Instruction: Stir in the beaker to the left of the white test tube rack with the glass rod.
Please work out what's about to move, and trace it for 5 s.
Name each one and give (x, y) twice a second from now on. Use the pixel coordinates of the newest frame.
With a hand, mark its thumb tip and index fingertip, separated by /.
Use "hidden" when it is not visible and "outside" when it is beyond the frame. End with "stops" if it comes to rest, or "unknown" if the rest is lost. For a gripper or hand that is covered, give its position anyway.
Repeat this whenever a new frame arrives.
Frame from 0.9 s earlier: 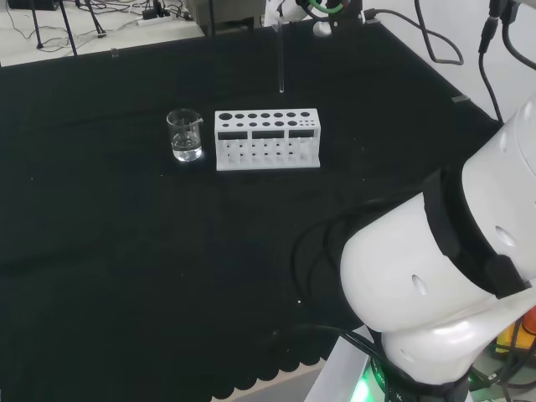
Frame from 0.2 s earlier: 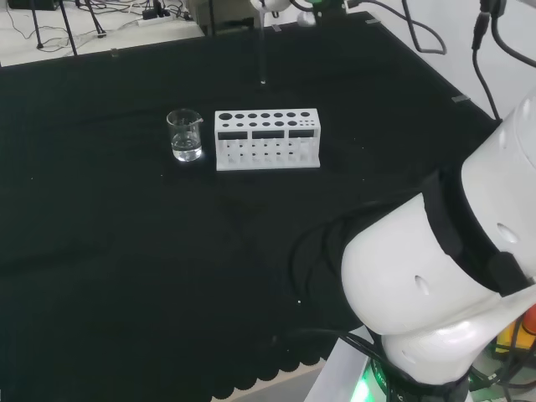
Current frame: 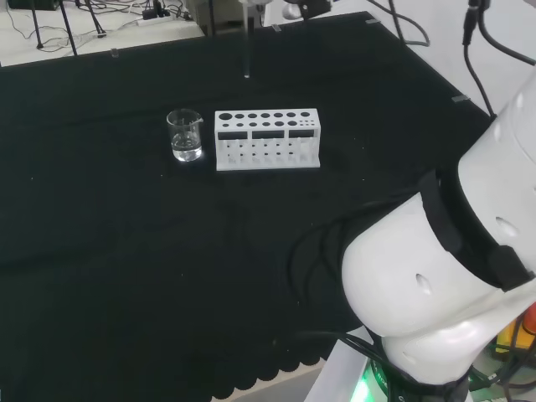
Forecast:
glass rod: (245, 28) (208, 32) (189, 43) (185, 64) (179, 83) (176, 92) (181, 94) (187, 96) (181, 99) (173, 102) (185, 99)
five-fingered robot hand: outside (208, 1)/(202, 0) (188, 9)/(183, 1) (182, 31)/(177, 21) (176, 51)/(171, 40) (173, 61)/(168, 49) (178, 63)/(173, 51) (184, 64)/(178, 53) (177, 68)/(171, 57) (167, 72)/(162, 61) (183, 68)/(177, 57)

